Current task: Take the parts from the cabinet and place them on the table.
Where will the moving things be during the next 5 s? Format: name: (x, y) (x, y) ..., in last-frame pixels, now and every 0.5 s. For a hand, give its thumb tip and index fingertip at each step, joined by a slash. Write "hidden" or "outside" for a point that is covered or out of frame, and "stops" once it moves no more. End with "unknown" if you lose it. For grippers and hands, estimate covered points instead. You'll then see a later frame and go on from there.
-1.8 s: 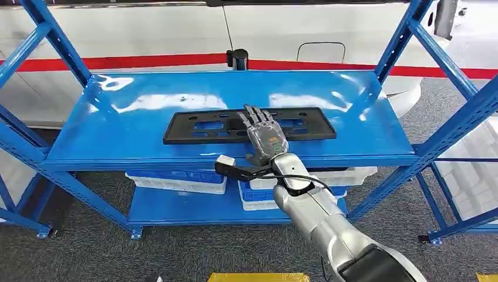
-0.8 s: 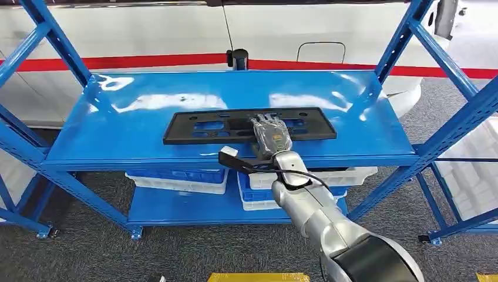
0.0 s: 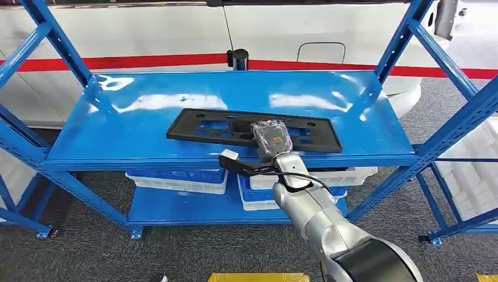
black plastic license plate holder: (254, 130) (264, 147) (273, 164) (280, 186) (278, 186) (285, 181) (289, 182) (289, 182) (277, 179) (289, 189) (295, 194)
right five-fingered robot hand: (258, 142)/(252, 125) (274, 164)/(270, 148) (290, 186)/(288, 172) (306, 207)/(302, 192) (307, 209)/(306, 195) (310, 209)/(309, 195) (312, 211)/(311, 198) (311, 212)/(311, 199) (300, 206)/(300, 193) (310, 217)/(308, 204) (313, 222)/(313, 209)

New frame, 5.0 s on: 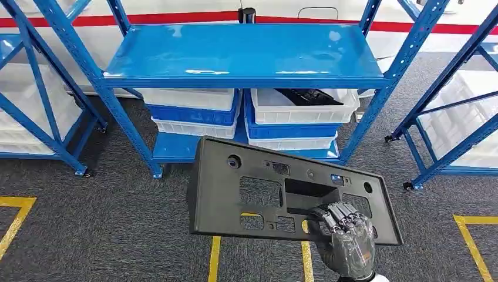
black plastic license plate holder: (295, 194) (293, 193) (294, 192) (296, 190) (299, 185) (300, 179) (301, 176) (308, 180) (315, 183) (323, 182) (327, 181)
right five-fingered robot hand: (313, 222)/(313, 209) (313, 219)/(313, 206) (314, 219)/(313, 205) (316, 217)/(315, 204) (319, 214)/(317, 201) (320, 209)/(319, 195) (321, 205)/(320, 192) (325, 209)/(324, 195) (330, 211)/(329, 198) (337, 212)/(335, 199) (341, 212)/(339, 199)

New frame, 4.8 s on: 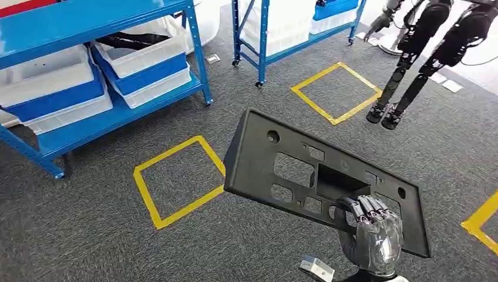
black plastic license plate holder: (328, 181) (325, 180) (317, 171) (313, 170) (310, 169) (301, 171) (309, 176) (310, 169) (332, 150) (337, 141) (337, 140)
right five-fingered robot hand: (341, 213)/(339, 199) (340, 211)/(338, 198) (333, 204)/(335, 191) (330, 203)/(330, 190) (327, 203)/(326, 189) (317, 203)/(317, 190) (324, 205)/(323, 192) (327, 198)/(326, 185) (341, 176)/(342, 164) (344, 163)/(343, 151) (342, 159)/(340, 147)

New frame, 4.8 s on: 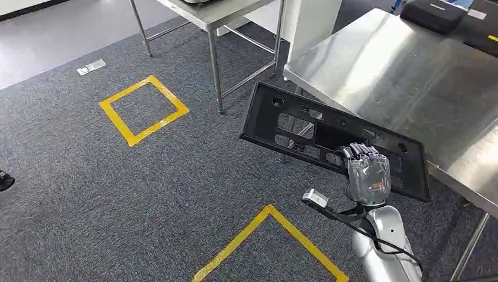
right five-fingered robot hand: (343, 160)/(341, 148) (341, 158)/(338, 146) (340, 157)/(336, 145) (339, 158)/(335, 147) (338, 160)/(334, 148) (340, 161)/(336, 150) (338, 160)/(334, 149) (338, 158)/(334, 147) (334, 156)/(330, 145) stops

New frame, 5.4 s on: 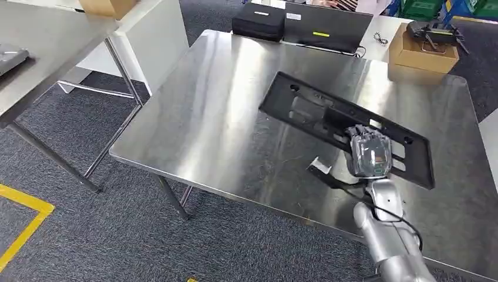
black plastic license plate holder: (347, 129) (388, 116) (378, 133) (368, 138) (348, 139) (340, 140) (341, 141) (341, 141) (336, 137) (333, 124) (335, 110)
right five-fingered robot hand: (349, 142)/(347, 129) (381, 122)/(387, 104) (368, 133)/(381, 102) (356, 136)/(378, 90) (350, 123)/(370, 84) (347, 111)/(361, 80) (330, 111)/(347, 69) (315, 159)/(341, 103) (319, 233)/(351, 178) (327, 248)/(359, 193) (330, 254)/(363, 199)

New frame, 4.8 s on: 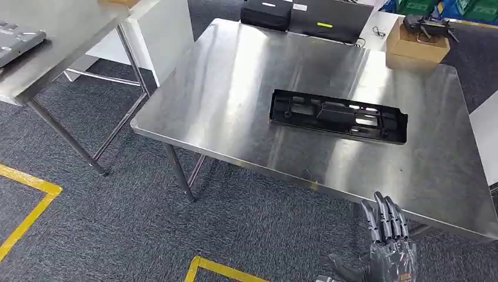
black plastic license plate holder: (338, 116) (331, 102) (342, 86) (332, 73) (341, 58) (350, 54) (381, 60) (427, 72) hidden hidden hidden
right five-fingered robot hand: (330, 256)/(363, 201) (331, 252)/(363, 196) (332, 245)/(366, 193) (331, 240)/(366, 189) (331, 239)/(363, 188) (329, 231)/(360, 183) (327, 248)/(359, 211) (325, 281)/(357, 261) outside outside outside

